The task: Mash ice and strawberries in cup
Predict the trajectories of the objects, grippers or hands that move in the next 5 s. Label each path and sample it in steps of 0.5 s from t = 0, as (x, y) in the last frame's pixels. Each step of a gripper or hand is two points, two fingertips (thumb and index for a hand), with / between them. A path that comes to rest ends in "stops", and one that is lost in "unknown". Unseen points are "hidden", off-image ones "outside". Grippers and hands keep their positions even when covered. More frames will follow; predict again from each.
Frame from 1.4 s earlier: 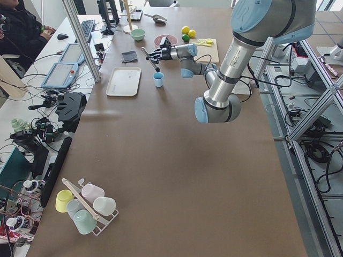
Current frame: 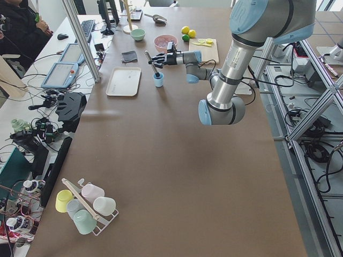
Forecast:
steel muddler with black tip: (152, 64) (153, 60) (155, 57) (155, 58) (154, 64) (153, 68) (151, 70) (149, 73) (151, 98) (157, 135) (166, 158)
human hand on the right: (40, 19)/(38, 21) (40, 19)/(38, 22) (41, 20)/(39, 22) (42, 21)/(39, 23) (42, 21)/(40, 24) stops
robot's left gripper: (148, 63)/(149, 60) (152, 69)/(153, 66) (152, 57)/(152, 54) (151, 55)/(152, 53) (151, 63)/(152, 60) (151, 68)/(151, 65) (150, 60)/(150, 57) (141, 59)/(143, 56) (143, 97)/(144, 94) (152, 141)/(154, 137) (162, 162)/(163, 155)

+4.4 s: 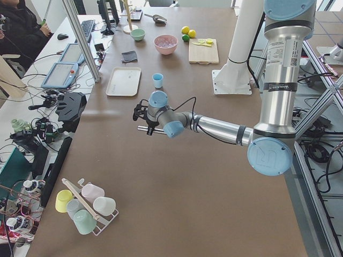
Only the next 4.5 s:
steel muddler with black tip: (155, 130) (164, 153) (167, 164) (166, 168) stops
human hand on the right: (45, 24)/(42, 26) (44, 24)/(41, 26) (45, 25)/(44, 28) (46, 28)/(48, 30) (46, 29)/(51, 32) (47, 29)/(51, 33) stops
robot's left gripper: (150, 132)/(151, 128) (161, 158)/(162, 153) (155, 165)/(159, 151) (136, 163)/(142, 146) (145, 166)/(149, 147) (138, 171)/(143, 152) (153, 189)/(158, 170) (146, 187)/(151, 168) (144, 186)/(148, 168) (144, 186)/(148, 168)

